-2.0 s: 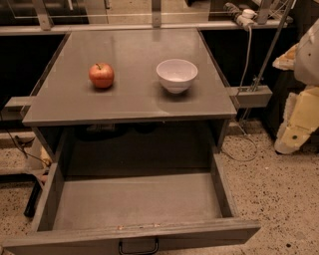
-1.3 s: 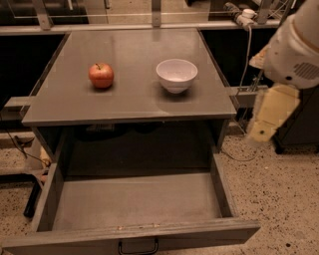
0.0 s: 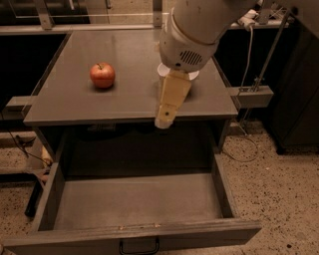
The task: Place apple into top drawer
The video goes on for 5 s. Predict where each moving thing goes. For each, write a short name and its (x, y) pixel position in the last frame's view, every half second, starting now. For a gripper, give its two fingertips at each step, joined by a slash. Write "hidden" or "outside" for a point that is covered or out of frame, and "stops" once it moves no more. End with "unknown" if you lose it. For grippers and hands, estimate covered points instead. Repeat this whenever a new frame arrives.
robot gripper with yellow fingers: (162, 126)/(156, 48) (141, 95)/(137, 28) (132, 84)/(129, 26) (128, 83)/(127, 32) (125, 83)/(125, 37) (120, 82)/(121, 38) (110, 81)/(111, 40) (95, 82)/(97, 44) (101, 86)/(102, 49) (103, 88)/(104, 52) (103, 85)/(104, 59)

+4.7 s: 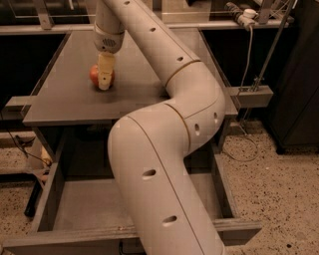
red apple: (102, 76) (102, 75) (102, 74) (102, 73) (103, 70) (105, 61) (105, 54) (106, 61) (106, 70) (103, 82) (105, 107)
robot gripper with yellow fingers: (104, 88)/(105, 53) (103, 84)/(104, 62) (102, 82)/(103, 64) (102, 82)/(103, 64) (102, 79)/(104, 61) (103, 70)/(104, 51) (101, 66)/(103, 44) (100, 74)/(102, 51) (100, 83)/(103, 60) (95, 95)/(99, 72) (95, 121)/(99, 97)

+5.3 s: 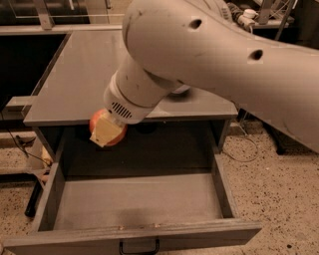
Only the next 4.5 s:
red apple: (108, 127) (109, 140) (110, 168) (115, 180) (122, 185) (127, 180) (130, 177) (130, 178) (128, 180) (128, 181)
robot gripper with yellow fingers: (97, 142)/(101, 119) (97, 155)/(102, 132) (99, 181)/(103, 160) (105, 192)/(109, 172) (113, 195)/(116, 177) (120, 191)/(123, 173) (123, 187)/(126, 170) (121, 189)/(126, 169) (116, 194)/(126, 166) (113, 197)/(126, 163)

